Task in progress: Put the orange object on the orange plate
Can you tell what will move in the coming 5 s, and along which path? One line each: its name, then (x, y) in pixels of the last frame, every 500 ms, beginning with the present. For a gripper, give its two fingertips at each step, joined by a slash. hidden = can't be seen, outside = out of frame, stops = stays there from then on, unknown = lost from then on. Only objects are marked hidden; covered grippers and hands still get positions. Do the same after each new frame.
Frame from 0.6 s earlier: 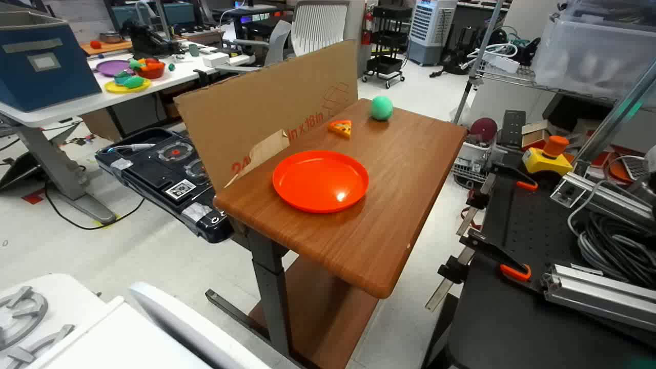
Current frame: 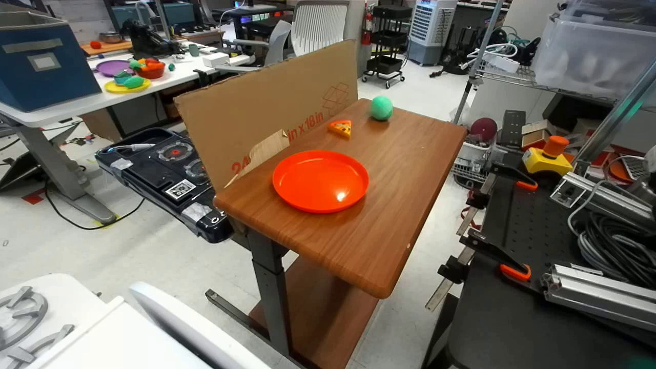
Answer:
orange toy pizza slice: (340, 128) (340, 128) (340, 128) (340, 128) (340, 128) (340, 128) (340, 128) (336, 125) (319, 110) (328, 126) (345, 148)
gripper: outside outside (418, 21)/(380, 19) (380, 66)/(345, 67) (367, 100)/(334, 105) (364, 118)/(333, 126) (357, 125)/(330, 133) (351, 126)/(335, 130) (329, 106)/(310, 109) (338, 121)/(317, 129) (361, 149)/(346, 160)

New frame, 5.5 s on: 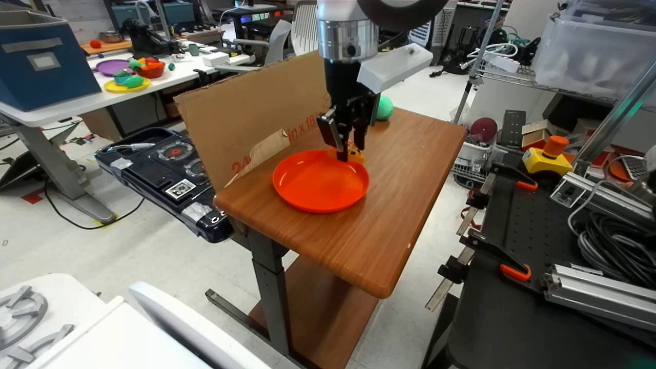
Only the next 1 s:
orange toy pizza slice: (347, 153) (348, 165) (348, 167)
gripper: (358, 147)/(344, 158) (357, 160)/(344, 171) (358, 163)/(345, 175)

